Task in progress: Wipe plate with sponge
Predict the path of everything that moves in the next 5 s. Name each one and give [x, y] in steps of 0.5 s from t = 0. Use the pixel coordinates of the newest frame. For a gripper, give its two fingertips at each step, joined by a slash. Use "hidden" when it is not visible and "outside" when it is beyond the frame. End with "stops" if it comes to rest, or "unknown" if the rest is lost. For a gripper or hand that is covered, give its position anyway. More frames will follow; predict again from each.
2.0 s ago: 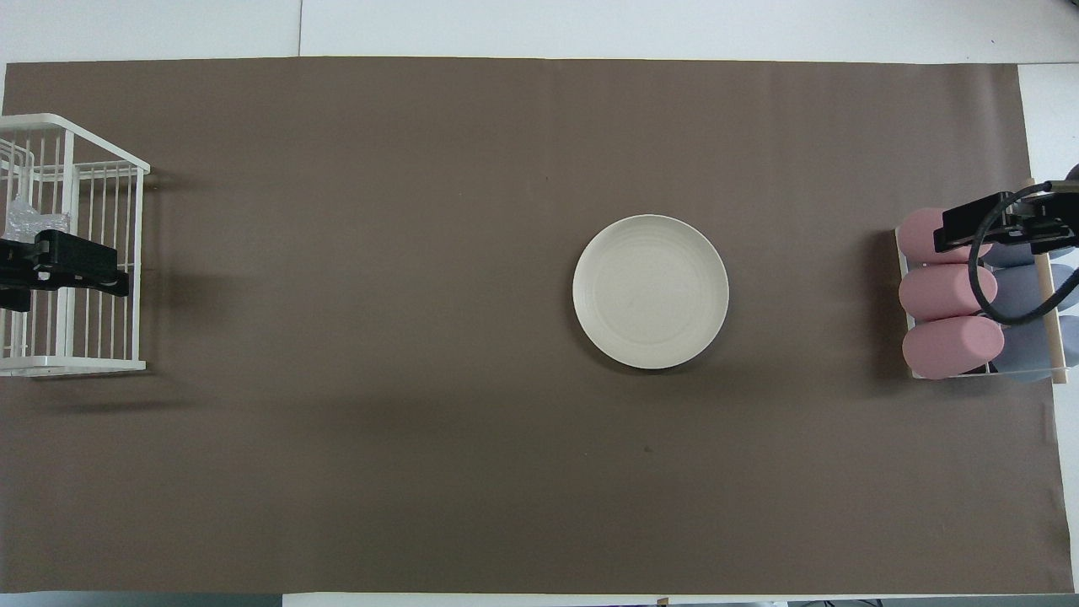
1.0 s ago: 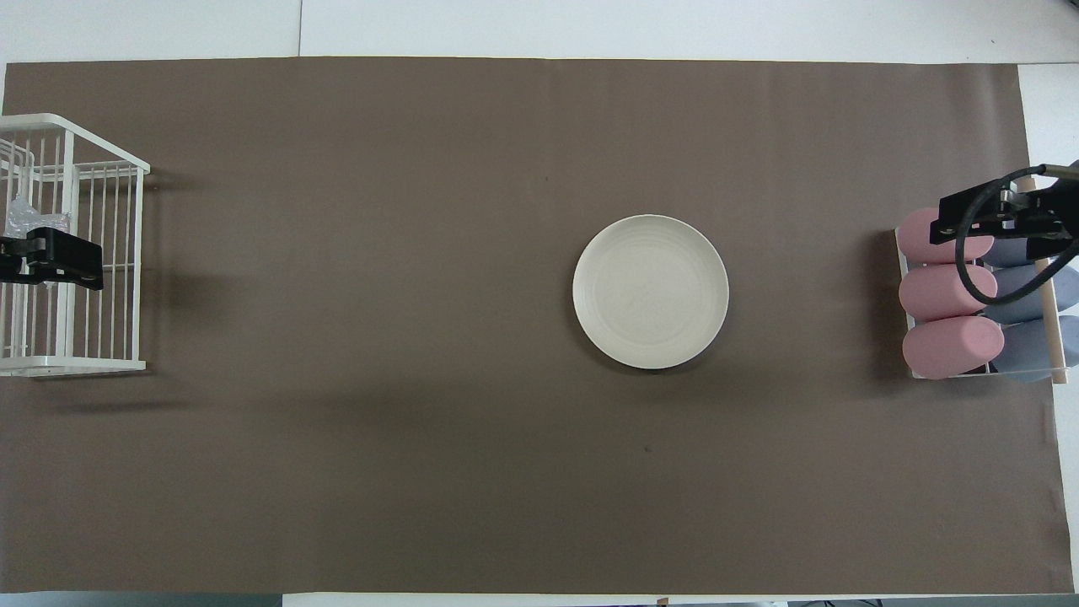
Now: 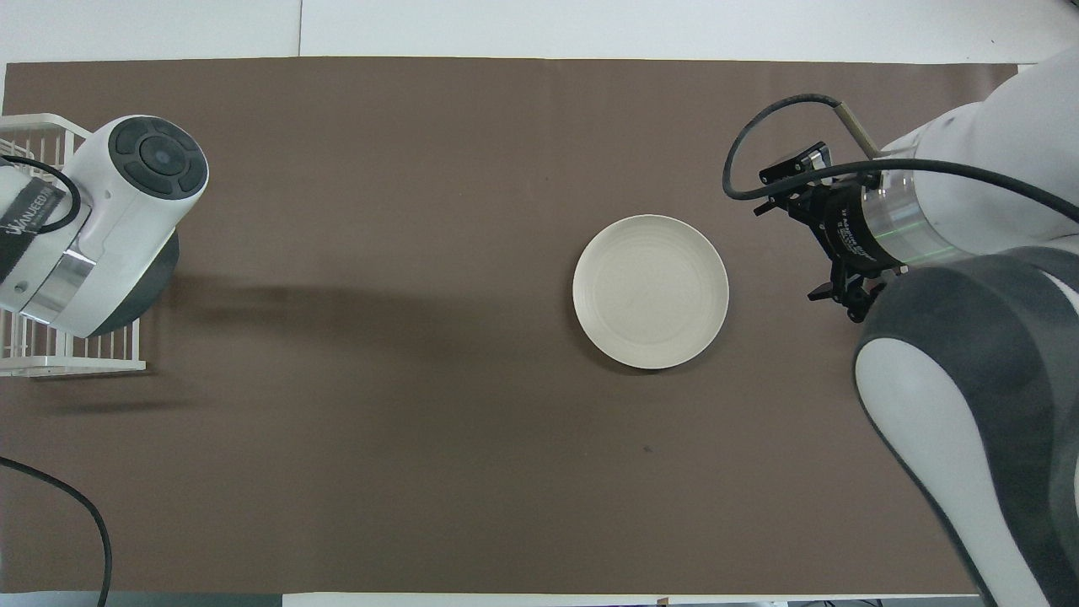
silver mesh sponge: hidden hidden hidden hidden hidden [125, 246] [183, 242] [275, 292] [337, 323] [378, 335] [386, 339]
robot's left gripper: [106, 242]/[12, 239] [97, 238]/[5, 237] [67, 241]/[24, 243] [44, 241]/[40, 241] [41, 219]/[36, 220] [120, 233]/[116, 235] [160, 224]/[158, 227] [251, 281]/[249, 283] [311, 312]/[311, 314] [358, 322]/[359, 324] [373, 326]/[373, 328]
robot's right gripper: [813, 287]/[763, 211] [695, 284]/[659, 202] [671, 298]/[632, 218] [639, 315]/[599, 236] [601, 314]/[578, 231] [530, 331]/[525, 244] [477, 352]/[471, 266] [479, 350]/[473, 264] [477, 351]/[471, 265] [467, 353]/[461, 265] [444, 362]/[437, 276]

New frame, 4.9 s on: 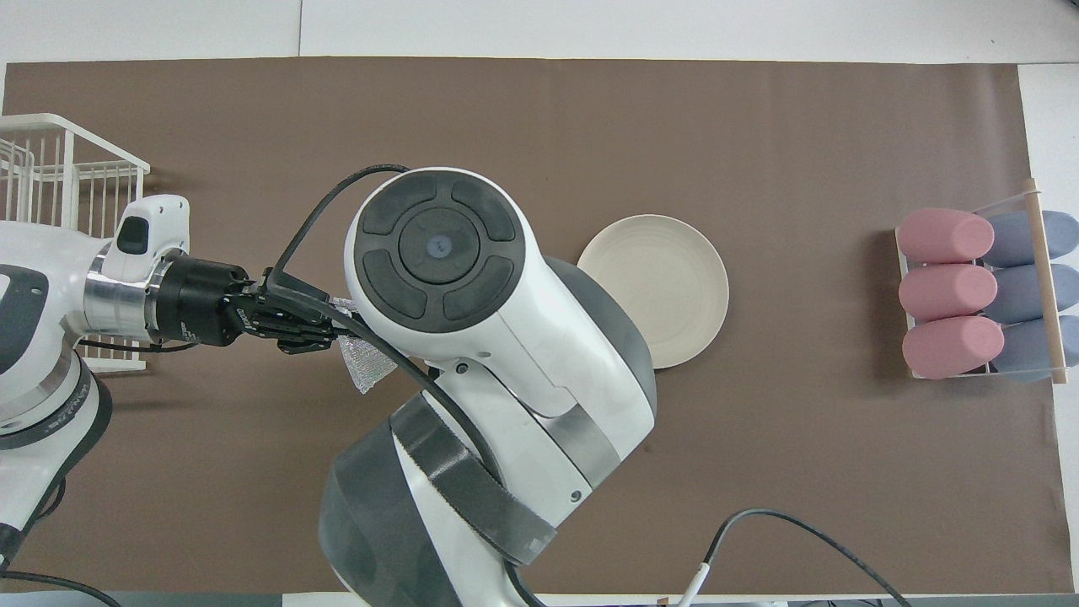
silver mesh sponge: [386, 339] [386, 339] hidden hidden hidden [546, 283] [595, 311] [635, 308] [654, 305] [621, 317] [624, 315]
robot's left gripper: [373, 326]/[373, 328] [371, 325]/[371, 327] [371, 326]/[371, 328] [371, 326]/[371, 328] [363, 313]/[367, 339] [353, 309]/[360, 344] [352, 332]/[340, 355] [328, 345]/[301, 362] [312, 348]/[278, 364] stops
robot's right gripper: [446, 360]/[438, 274] [429, 364]/[420, 278] [418, 344]/[414, 309] [415, 332]/[414, 323] [421, 335]/[419, 326] [539, 281]/[537, 273] [616, 296]/[614, 289] [619, 317]/[616, 311] [691, 288]/[687, 283] [642, 306]/[639, 300] [634, 306]/[631, 301]

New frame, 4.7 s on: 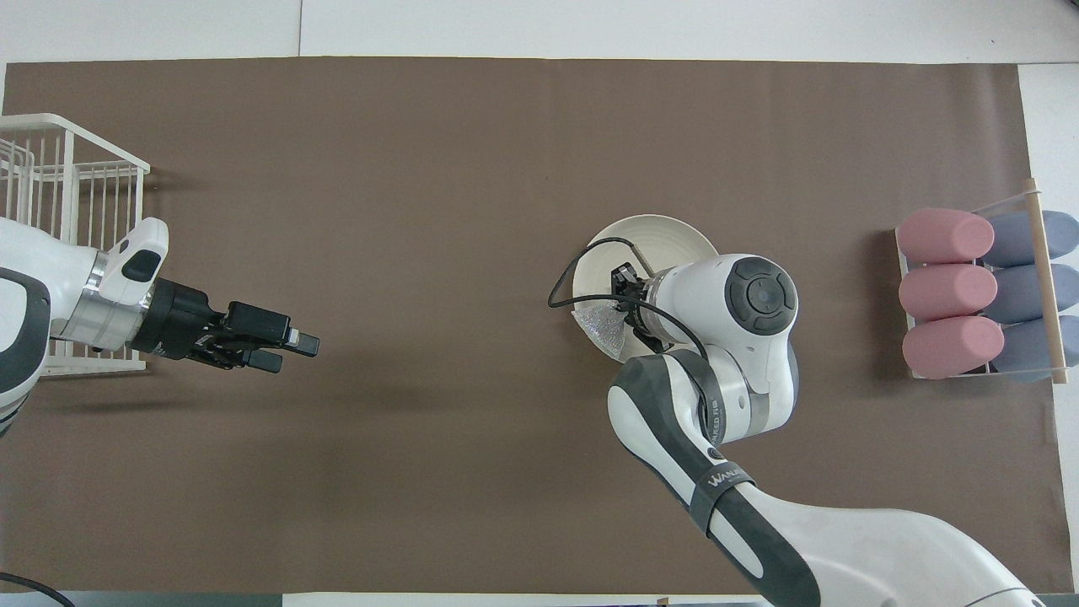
silver mesh sponge: [609, 322] [633, 311] [652, 304] [607, 324] [589, 330] [560, 355] [541, 366] stops
robot's left gripper: [312, 346]/[278, 362] [308, 350]/[271, 367] [303, 345]/[263, 360] [303, 350]/[260, 358] [302, 349]/[259, 358] [310, 334]/[270, 344] [345, 313]/[326, 332] [438, 336]/[428, 358] [518, 355]/[500, 375] [520, 356]/[513, 364] [518, 359]/[517, 360]
robot's right gripper: [621, 313]/[618, 307] [667, 291]/[664, 286] [662, 294]/[659, 289] [620, 312]/[617, 307] [603, 310]/[601, 304] [579, 351]/[576, 343] [566, 358]/[564, 349] stops

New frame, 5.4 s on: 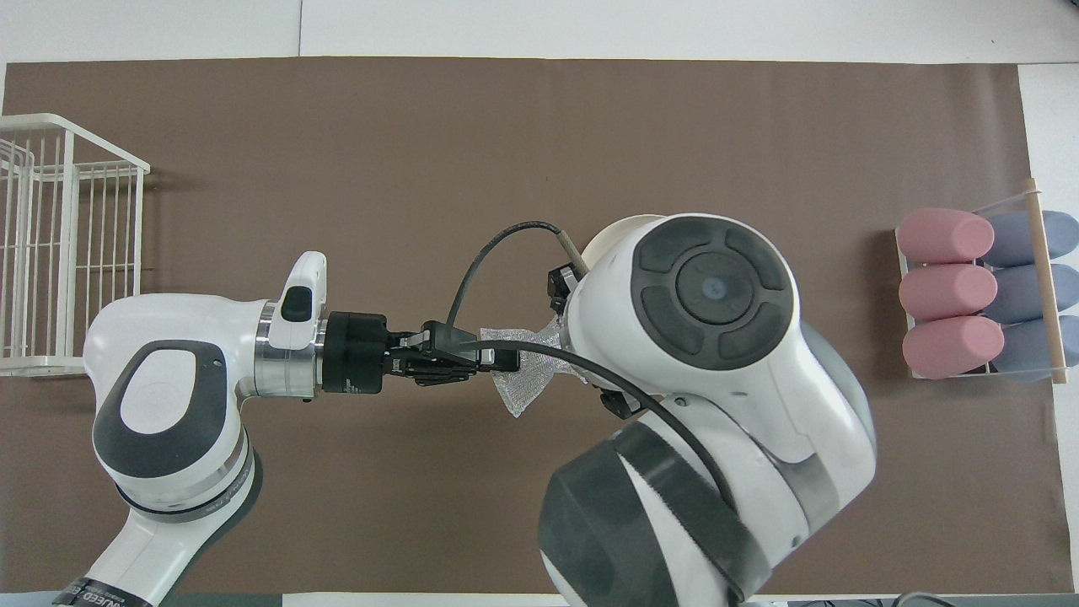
silver mesh sponge: [533, 363] [495, 344] [452, 354] [374, 352] [265, 342] hidden hidden hidden hidden [54, 273] [45, 270]
robot's left gripper: [514, 356]/[513, 357] [474, 341]/[473, 342] [441, 353]/[439, 354] [378, 351]/[375, 351] [277, 326]/[273, 327] [146, 306]/[141, 306] [72, 271]/[67, 270] [56, 231]/[53, 230] [62, 248]/[58, 247] [64, 259]/[60, 259] [71, 259]/[44, 259]
robot's right gripper: [592, 368]/[570, 322] [828, 313]/[754, 268] [923, 292]/[840, 278] [955, 285]/[873, 280] [968, 286]/[885, 282] [1003, 271]/[919, 273] stops

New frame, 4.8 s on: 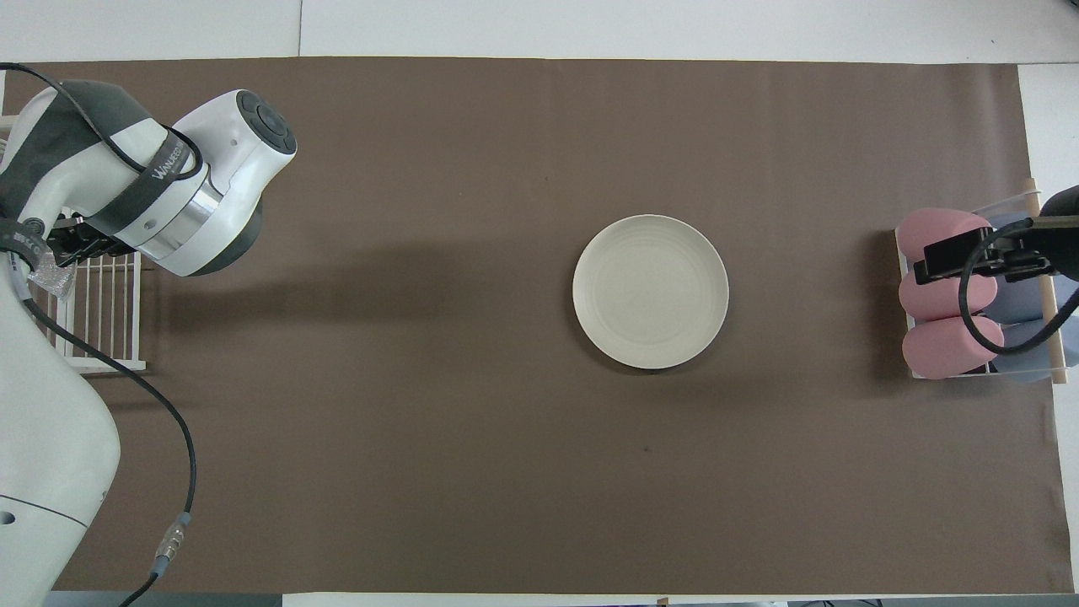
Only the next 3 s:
robot's left gripper: [59, 260]/[56, 260] [92, 257]/[27, 256] [95, 249]/[1, 253] [99, 253]/outside [76, 272]/outside [124, 295]/[30, 313] [127, 277]/[34, 296]

